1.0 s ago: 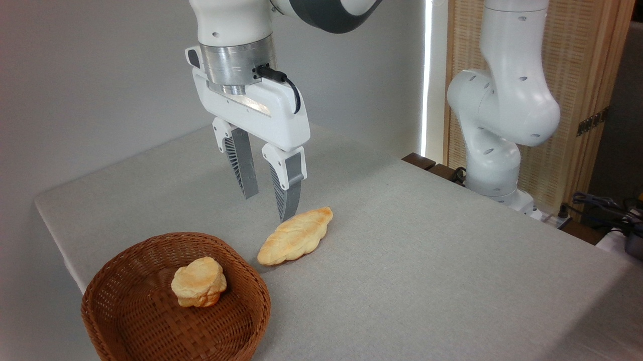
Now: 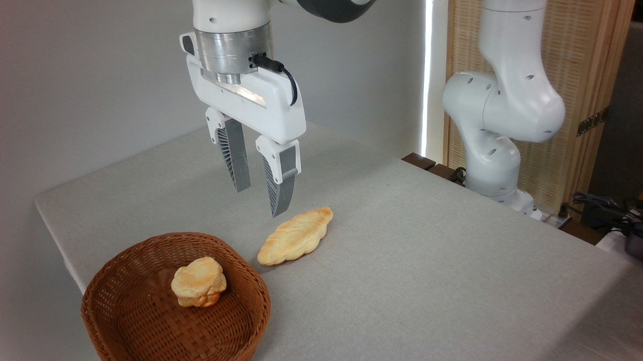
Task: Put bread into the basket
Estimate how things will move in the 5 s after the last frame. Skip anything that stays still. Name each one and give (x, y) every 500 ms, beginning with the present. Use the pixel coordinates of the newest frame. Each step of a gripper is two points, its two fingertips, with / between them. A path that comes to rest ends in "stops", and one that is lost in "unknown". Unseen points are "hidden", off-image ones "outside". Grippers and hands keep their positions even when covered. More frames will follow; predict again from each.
robot gripper: (244, 190)/(278, 215) (248, 189)/(282, 214) (250, 188)/(285, 213) (258, 186)/(293, 210) (263, 186)/(298, 209) (274, 192)/(305, 214) (275, 207)/(307, 228) (275, 221)/(309, 240) (273, 234)/(306, 251) (272, 238)/(305, 255) (271, 235)/(300, 251)

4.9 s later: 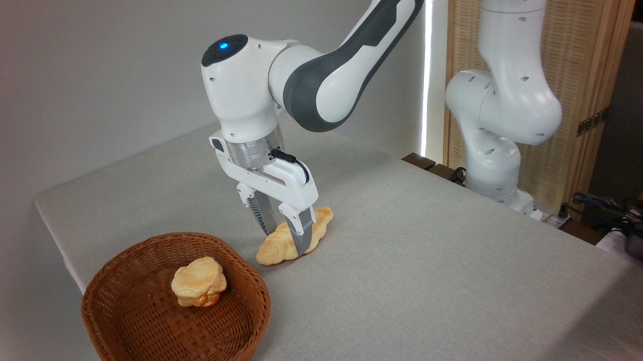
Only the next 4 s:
long braided bread: (294, 237) (280, 229) (246, 217) (197, 224) (179, 251) (173, 300) (184, 315) stops
robot gripper: (273, 238)/(303, 254) (260, 225)/(287, 242) (228, 210)/(252, 227) (178, 214)/(203, 238) (159, 226)/(186, 255) (151, 228)/(185, 259) (159, 225)/(194, 255) (198, 211)/(235, 236) (230, 200)/(267, 221)

